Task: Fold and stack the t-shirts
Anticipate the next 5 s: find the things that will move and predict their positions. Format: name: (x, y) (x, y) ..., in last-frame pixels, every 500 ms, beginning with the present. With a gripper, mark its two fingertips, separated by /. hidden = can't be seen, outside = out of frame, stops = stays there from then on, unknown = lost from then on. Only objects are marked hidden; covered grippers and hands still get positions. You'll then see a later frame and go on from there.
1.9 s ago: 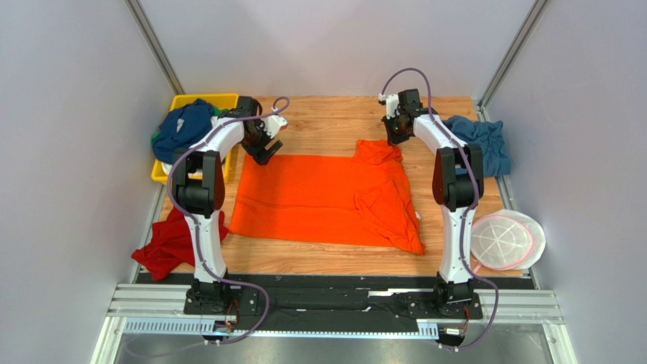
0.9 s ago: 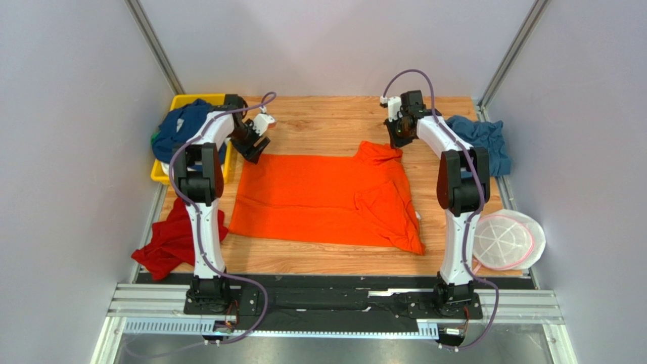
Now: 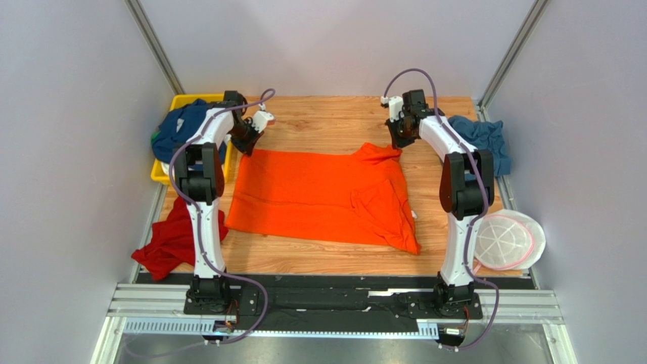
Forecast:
orange t-shirt: (327, 197) (328, 200) (327, 206) (327, 211) stops
robot's left gripper: (250, 155)/(250, 155) (248, 164)/(248, 164) (244, 170)/(244, 170) (242, 181)/(242, 181) (241, 192)/(241, 192) (236, 192)/(240, 196) (236, 195)/(240, 199) (235, 196)/(240, 201) (232, 191)/(245, 205) stops
robot's right gripper: (395, 147)/(395, 147) (394, 146)/(394, 146) (395, 172)/(395, 172) (396, 185)/(396, 185) (395, 201)/(395, 201) (394, 214)/(394, 214) (390, 224)/(399, 216) (382, 214)/(392, 204) (374, 208)/(383, 198) (373, 205)/(380, 198) (371, 205)/(374, 202)

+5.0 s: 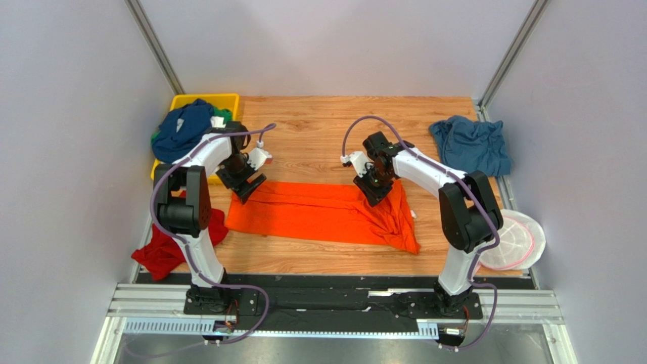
robot's left gripper: (230, 188)/(244, 203) (230, 188)/(245, 203) (230, 184)/(244, 199) (229, 175)/(245, 190) (238, 176)/(253, 190) (244, 184)/(255, 194) (245, 188)/(253, 195) (247, 191)/(252, 196) (247, 194)/(251, 198) (244, 213)/(248, 217) (240, 217)/(244, 221)
robot's right gripper: (371, 205)/(374, 202) (369, 208)/(369, 208) (367, 231)/(367, 231) (367, 251)/(368, 249) (366, 258)/(370, 245) (366, 256)/(370, 245) (366, 256)/(370, 245) (367, 256)/(371, 246) (368, 256)/(371, 247) (369, 256)/(372, 247) (373, 255)/(377, 243)

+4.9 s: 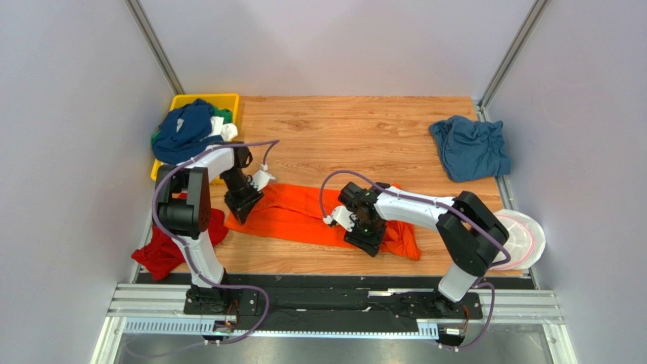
robot's left gripper: (239, 219)/(244, 224) (253, 190)/(261, 200) (276, 183)/(284, 192) (280, 195)/(288, 204) (276, 209)/(283, 218) (271, 215)/(278, 225) (266, 209)/(274, 220) (258, 222)/(266, 233) (259, 221)/(267, 233) (260, 216)/(269, 228) (257, 209)/(265, 222)
robot's right gripper: (372, 256)/(375, 246) (370, 253)/(378, 232) (371, 252)/(378, 230) (371, 253)/(379, 231) (372, 254)/(379, 232) (373, 255)/(380, 234) (373, 255)/(381, 234) (374, 257)/(381, 235) (374, 245)/(382, 223) (371, 223)/(381, 200) (358, 214)/(369, 193)

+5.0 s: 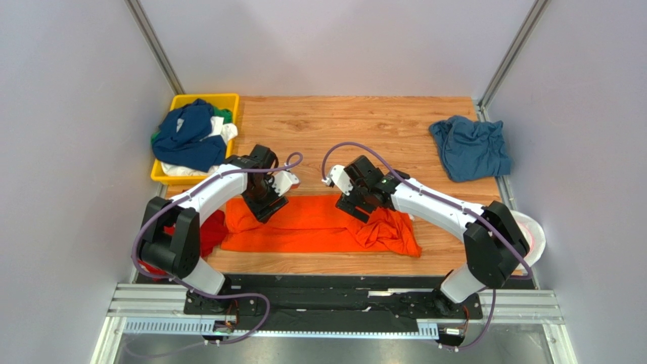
orange t-shirt: (318, 224) (318, 224) (318, 224) (316, 220) (314, 204) (323, 186) (329, 177) (333, 178) (337, 186) (338, 193) (341, 187)
robot's left gripper: (257, 209)/(266, 222) (249, 206)/(258, 219) (251, 211)/(260, 223) (252, 213)/(261, 225) (256, 209)/(264, 222) (274, 192)/(281, 205) (286, 187)/(293, 201) (297, 192)/(302, 206) (302, 203)/(305, 218) (307, 215)/(308, 232) (316, 210)/(316, 226)
robot's right gripper: (359, 214)/(370, 193) (348, 218)/(358, 197) (349, 224)/(359, 204) (347, 216)/(356, 196) (349, 190)/(359, 172) (361, 168)/(372, 150) (369, 153)/(379, 135) (370, 153)/(377, 134) (369, 167)/(374, 147) (366, 167)/(370, 147) (359, 155)/(363, 135)

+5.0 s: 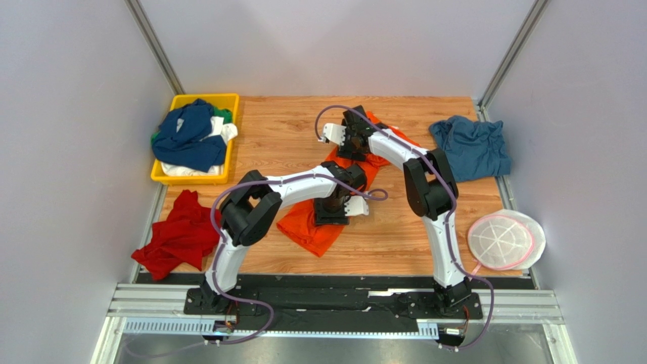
orange t-shirt: (342, 186) (343, 176) (337, 179) (335, 176) stops
robot's left gripper: (317, 210)/(317, 226) (329, 202)/(330, 218) (322, 208)/(322, 224) (328, 212)/(327, 229) (332, 211)/(331, 227) (332, 209)/(331, 226) (332, 199)/(331, 217) (287, 149)/(302, 174) (279, 160)/(296, 182) (286, 195)/(298, 215) (288, 218)/(296, 234)
robot's right gripper: (359, 155)/(363, 135) (354, 149)/(358, 129) (346, 148)/(349, 128) (342, 144)/(344, 123) (339, 138)/(340, 118) (342, 142)/(344, 121) (347, 144)/(352, 122) (368, 158)/(380, 135) (371, 203)/(387, 178) (362, 238)/(369, 214) (355, 247)/(358, 226)

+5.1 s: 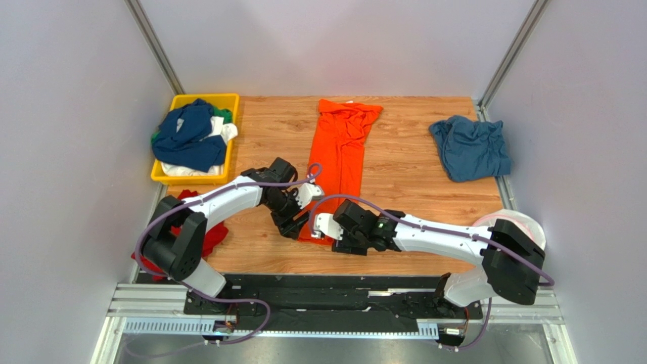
orange t-shirt: (335, 171) (335, 171) (335, 171) (335, 171) (335, 171) (335, 171) (335, 174) (336, 169) (339, 161) (339, 156) (340, 155)
robot's left gripper: (291, 224)/(297, 239) (296, 230)/(301, 243) (297, 231)/(301, 241) (298, 233)/(299, 236) (298, 233)/(299, 236) (298, 235)/(298, 235) (296, 239)/(296, 239) (299, 222)/(299, 222) (305, 205)/(305, 205) (313, 173)/(313, 173) (315, 165)/(315, 165)
robot's right gripper: (353, 245)/(356, 225) (351, 245)/(353, 226) (351, 245)/(353, 226) (350, 251)/(351, 232) (348, 252)/(347, 235) (345, 243)/(345, 243) (343, 247)/(343, 247) (345, 232)/(345, 232) (355, 205)/(355, 205) (359, 189)/(359, 189) (362, 171)/(362, 171)

